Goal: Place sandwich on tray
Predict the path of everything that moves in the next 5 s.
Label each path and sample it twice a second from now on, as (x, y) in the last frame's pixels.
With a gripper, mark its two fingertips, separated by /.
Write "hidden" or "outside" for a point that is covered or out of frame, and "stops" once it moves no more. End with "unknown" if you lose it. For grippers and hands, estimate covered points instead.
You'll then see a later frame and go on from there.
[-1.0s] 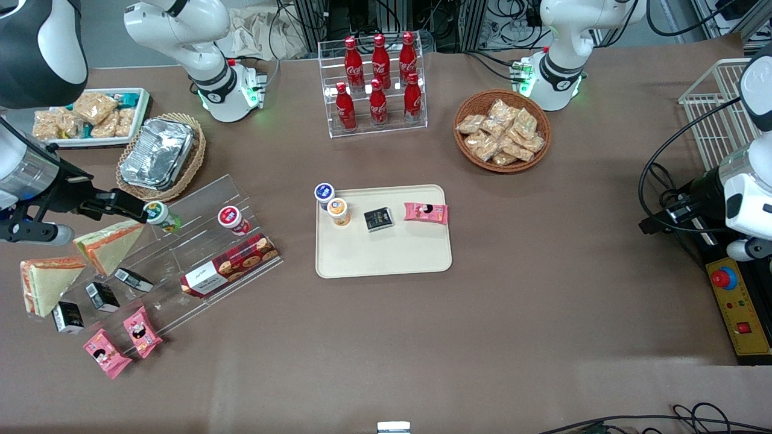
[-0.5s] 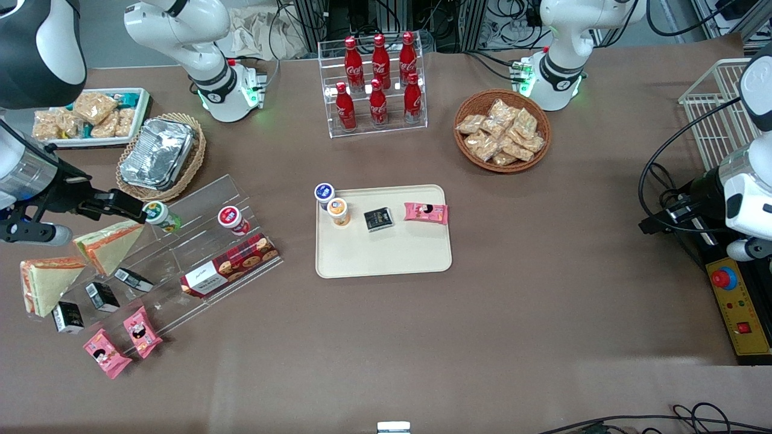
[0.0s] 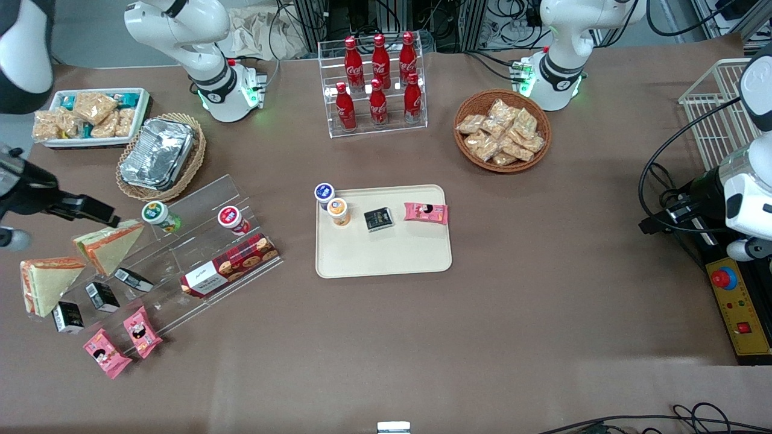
wrapped triangular sandwich: (48, 283) (48, 283) (48, 283) (48, 283) (48, 283) (48, 283) (48, 283) (47, 281) (39, 261) (44, 238) (102, 210)
left gripper: (119, 224)/(115, 213) (59, 240)/(54, 229) (27, 255)/(22, 244) (35, 267)/(30, 257) (43, 278)/(38, 268) (54, 283)/(50, 271) (59, 287)/(55, 275) (53, 283)/(51, 273) (44, 262)/(41, 253) (47, 238)/(43, 230) (104, 214)/(101, 203)

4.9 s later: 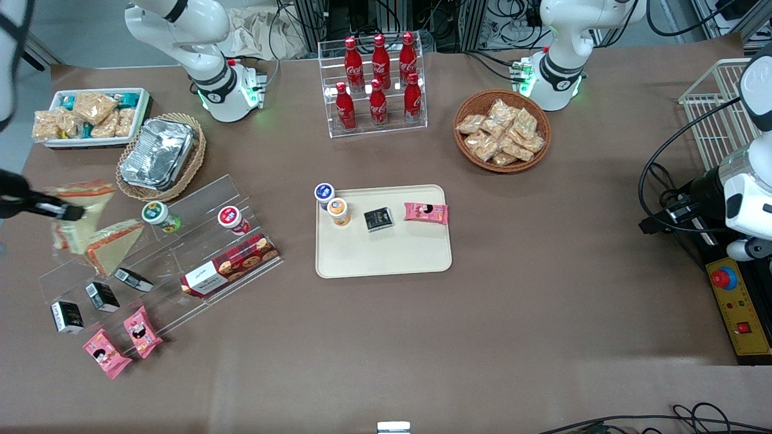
wrapped triangular sandwich: (81, 213) (177, 198) (253, 213) (330, 229) (356, 244) (368, 250) (377, 249) stops
left gripper: (83, 216)/(80, 206) (175, 206)/(174, 194) (254, 226)/(252, 209) (332, 245)/(329, 223) (358, 258)/(355, 235) (370, 262)/(367, 240) (380, 260)/(375, 238) (385, 259)/(378, 237) (383, 267)/(376, 239) (377, 275)/(371, 241) (358, 261)/(351, 234)

